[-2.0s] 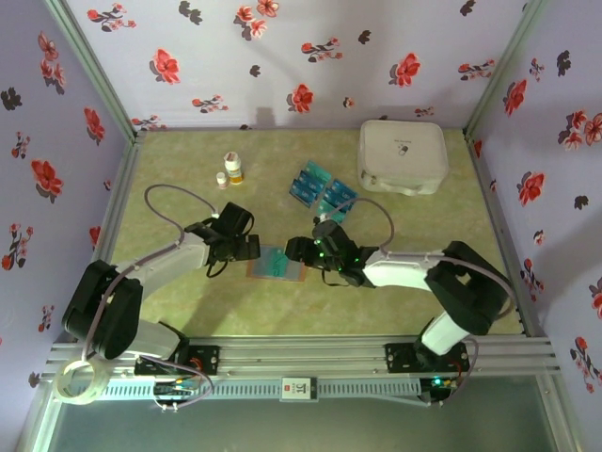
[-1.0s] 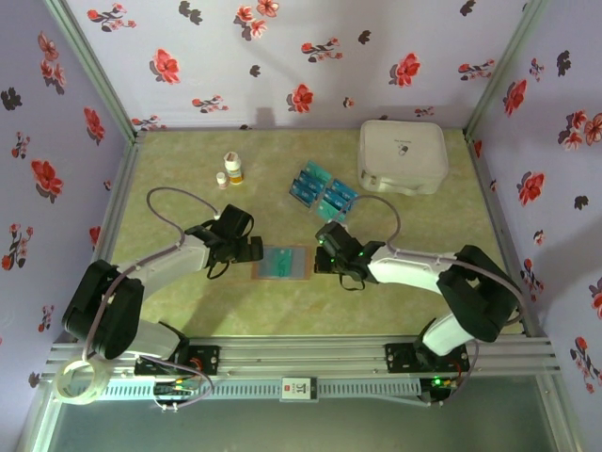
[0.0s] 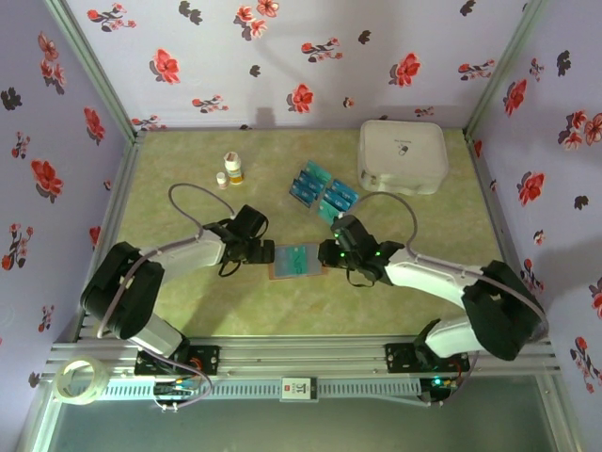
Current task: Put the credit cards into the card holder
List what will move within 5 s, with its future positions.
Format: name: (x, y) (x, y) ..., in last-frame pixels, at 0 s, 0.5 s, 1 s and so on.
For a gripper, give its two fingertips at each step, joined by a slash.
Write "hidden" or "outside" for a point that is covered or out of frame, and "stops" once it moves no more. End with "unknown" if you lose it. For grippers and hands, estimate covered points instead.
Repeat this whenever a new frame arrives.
teal credit card: (297, 260) (297, 260) (295, 260) (292, 261) (290, 261) (284, 262) stops
robot's right gripper: (322, 251)/(326, 252) (313, 255)/(314, 255) (309, 252)/(309, 252) (308, 254)/(309, 254) (302, 253)/(302, 253) (294, 255)/(294, 255) (299, 255)/(299, 255) (297, 259)/(297, 259) (292, 259)/(293, 260) (293, 248)/(303, 249) (310, 257)/(322, 259)

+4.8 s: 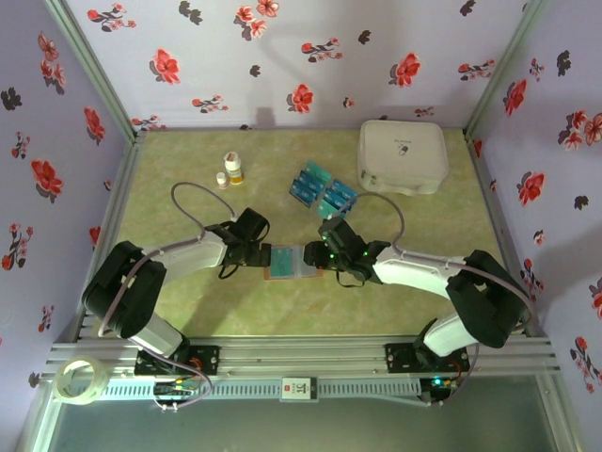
robot's left gripper: (230, 254)/(262, 255) (230, 255)/(262, 257) (230, 257)/(262, 259) (229, 257)/(261, 259) (229, 257)/(261, 258) (214, 246)/(247, 241) (216, 248)/(248, 244) (234, 250)/(266, 252) (239, 252)/(272, 258) stops
robot's right gripper: (308, 253)/(319, 255) (310, 259)/(321, 260) (309, 262)/(320, 264) (304, 261)/(314, 263) (290, 259)/(300, 260) (266, 262)/(276, 263) (267, 249)/(280, 250) (317, 236)/(333, 237) (329, 250)/(336, 250) (334, 250)/(335, 250) (330, 249)/(342, 249)

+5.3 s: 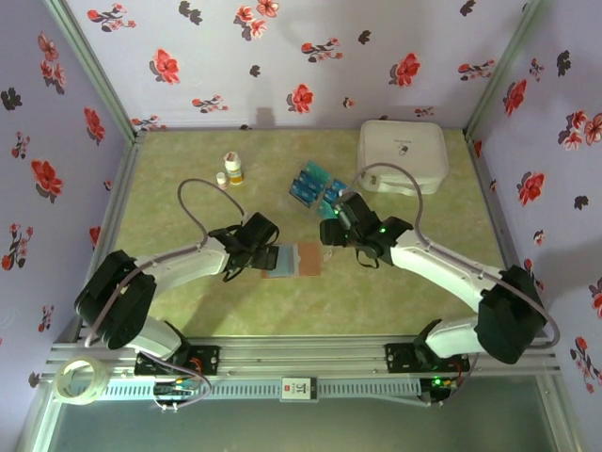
teal credit card: (330, 214) (331, 215) (332, 215) (331, 216) (330, 216) (329, 216) (328, 217) (324, 221) (320, 224) (316, 228) (311, 234)
robot's left gripper: (236, 249)/(269, 255) (233, 241)/(267, 244) (219, 233)/(253, 232) (218, 236)/(251, 234) (218, 236)/(251, 235) (218, 238)/(251, 236) (218, 238)/(251, 236) (219, 238)/(252, 236) (219, 239)/(252, 237) (226, 246)/(259, 247) (234, 250)/(266, 255)
robot's right gripper: (328, 229)/(351, 228) (331, 201)/(367, 192) (326, 205)/(343, 198) (327, 209)/(341, 202) (327, 215)/(341, 208) (327, 214)/(335, 210) (327, 214)/(331, 212) (325, 213)/(325, 213) (320, 209)/(321, 209) (320, 222)/(321, 222) (312, 241)/(312, 241)

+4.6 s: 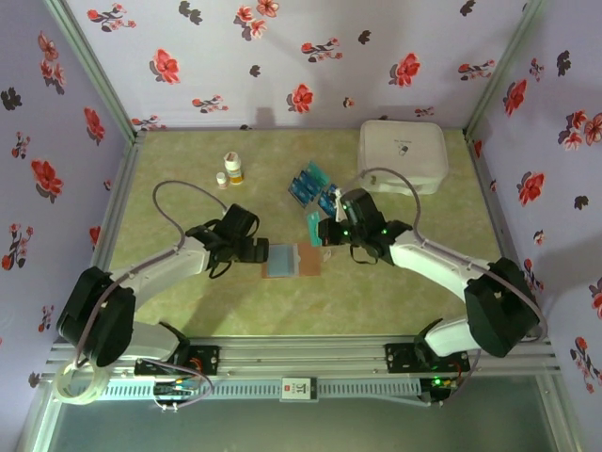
teal credit card: (315, 229) (310, 235) (305, 242) (301, 247) (299, 247) (297, 248) stops
robot's left gripper: (228, 247)/(261, 249) (234, 251)/(267, 256) (238, 252)/(270, 258) (237, 251)/(269, 257) (235, 251)/(267, 257) (235, 251)/(267, 257) (236, 251)/(268, 257) (240, 255)/(272, 262) stops
robot's right gripper: (320, 228)/(321, 228) (309, 242)/(309, 242) (307, 245)/(307, 245) (306, 248)/(306, 248) (305, 248)/(305, 248) (304, 249)/(304, 249) (304, 250)/(304, 250) (306, 252)/(307, 252) (307, 254)/(308, 254) (305, 251)/(305, 251) (302, 252)/(303, 252)

